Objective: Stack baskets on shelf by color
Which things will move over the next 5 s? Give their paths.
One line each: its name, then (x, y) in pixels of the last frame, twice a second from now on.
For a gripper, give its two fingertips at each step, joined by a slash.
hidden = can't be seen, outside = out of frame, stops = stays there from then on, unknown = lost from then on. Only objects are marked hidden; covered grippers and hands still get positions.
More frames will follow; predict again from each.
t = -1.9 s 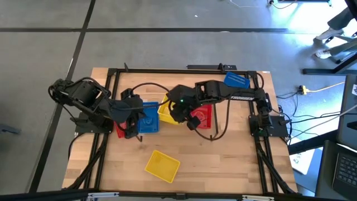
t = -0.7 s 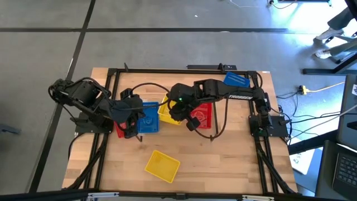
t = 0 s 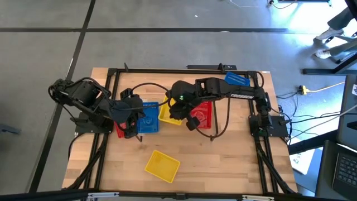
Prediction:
robot's left gripper: (146, 116)/(146, 116) (146, 116)/(146, 116) (146, 116)/(146, 116) (146, 116)/(146, 116) (144, 114)/(144, 114) (141, 107)/(141, 107) (142, 100)/(142, 100) (143, 96)/(143, 96) stops
robot's right gripper: (170, 117)/(170, 117) (173, 111)/(173, 111) (174, 118)/(174, 118) (176, 125)/(176, 125) (175, 112)/(175, 112) (200, 86)/(200, 86) (232, 73)/(232, 73) (233, 86)/(235, 85) (231, 89)/(234, 86) (230, 90)/(233, 87) (230, 88)/(231, 88)

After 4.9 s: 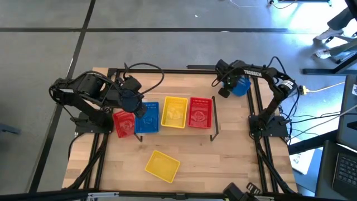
blue plastic basket: (237, 84) (238, 75) (227, 71) (213, 76) (213, 74) (213, 73) (213, 73) (212, 73) (212, 73) stops
robot's left gripper: (144, 97)/(144, 97) (144, 99)/(144, 99) (144, 97)/(145, 99) (157, 87)/(158, 90) (186, 74)/(187, 78) (198, 67)/(199, 71) (197, 61)/(198, 65) (198, 63)/(200, 67) (199, 64)/(200, 68) (195, 64)/(197, 67) (195, 65)/(197, 68)
robot's right gripper: (230, 89)/(230, 88) (231, 80)/(231, 80) (221, 80)/(221, 80) (211, 88)/(211, 88) (211, 85)/(211, 85) stops

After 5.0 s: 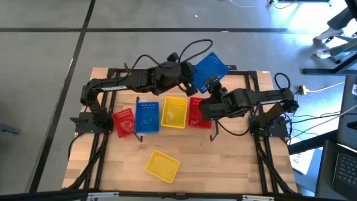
blue plastic basket: (209, 73) (208, 74) (196, 78) (172, 78) (159, 86) (146, 94) (146, 102) (146, 110) (146, 111) (146, 114) (147, 115)
robot's left gripper: (195, 65)/(197, 68) (195, 67)/(195, 67) (188, 70)/(188, 70) (163, 70)/(163, 70) (140, 84)/(140, 84) (133, 91)/(133, 91) (132, 103)/(132, 103) (135, 112)/(135, 112) (135, 114)/(135, 114) (133, 116)/(133, 116) (134, 117)/(135, 117)
robot's right gripper: (210, 83)/(210, 83) (209, 85)/(208, 83) (209, 87)/(208, 83) (208, 91)/(207, 86) (206, 90)/(207, 85) (205, 90)/(207, 85) (207, 84)/(209, 79) stops

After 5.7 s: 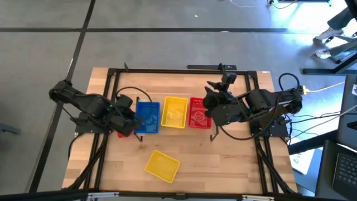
robot's left gripper: (133, 114)/(135, 115) (122, 126)/(122, 129) (118, 138)/(118, 141) (120, 142)/(120, 142) (118, 142)/(118, 145) (118, 135)/(119, 138) (119, 134)/(119, 137) (120, 134)/(120, 136) (120, 133)/(121, 136) stops
robot's right gripper: (206, 86)/(208, 81) (204, 107)/(204, 102) (205, 112)/(205, 106) stops

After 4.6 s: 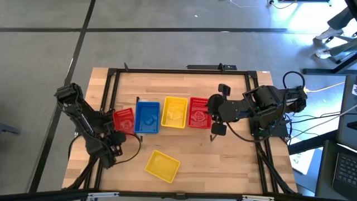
red plastic basket: (124, 122) (122, 124) (120, 125) (119, 123) (133, 112) (152, 91) (171, 87) (177, 88) stops
robot's left gripper: (120, 131)/(121, 134) (122, 134)/(123, 135) (120, 138)/(120, 138) (119, 139)/(119, 139) (131, 130)/(131, 130) (150, 102)/(150, 102) (163, 94)/(163, 94) (167, 94)/(167, 94) (168, 95)/(168, 95) (169, 96)/(169, 96) (171, 95)/(171, 96)
robot's right gripper: (204, 112)/(205, 106) (204, 112)/(205, 106) (204, 112)/(205, 106) (204, 112)/(205, 106) (204, 112)/(205, 106) (205, 92)/(208, 87) (195, 86)/(197, 81) (190, 81)/(192, 75) (187, 76)/(189, 71) (186, 74)/(186, 74) (186, 75)/(186, 74)

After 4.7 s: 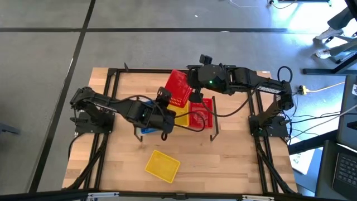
red plastic basket: (178, 89) (180, 88) (189, 93) (198, 98) (204, 107) (202, 109) (201, 110) stops
robot's left gripper: (170, 97)/(170, 97) (172, 94)/(172, 96) (174, 104)/(174, 106) (169, 104)/(169, 106) (165, 101)/(165, 104) (165, 101)/(165, 103) (165, 101)/(165, 103) (164, 101)/(164, 103) (155, 109)/(155, 112) (147, 117)/(147, 120) (142, 128)/(141, 131)
robot's right gripper: (186, 74)/(186, 74) (186, 74)/(186, 74) (190, 73)/(190, 73) (201, 78)/(201, 78) (209, 95)/(209, 95) (205, 95)/(205, 95) (204, 99)/(205, 97) (204, 99)/(204, 95) (204, 104)/(204, 99) (203, 134)/(203, 129) (199, 163)/(199, 158)

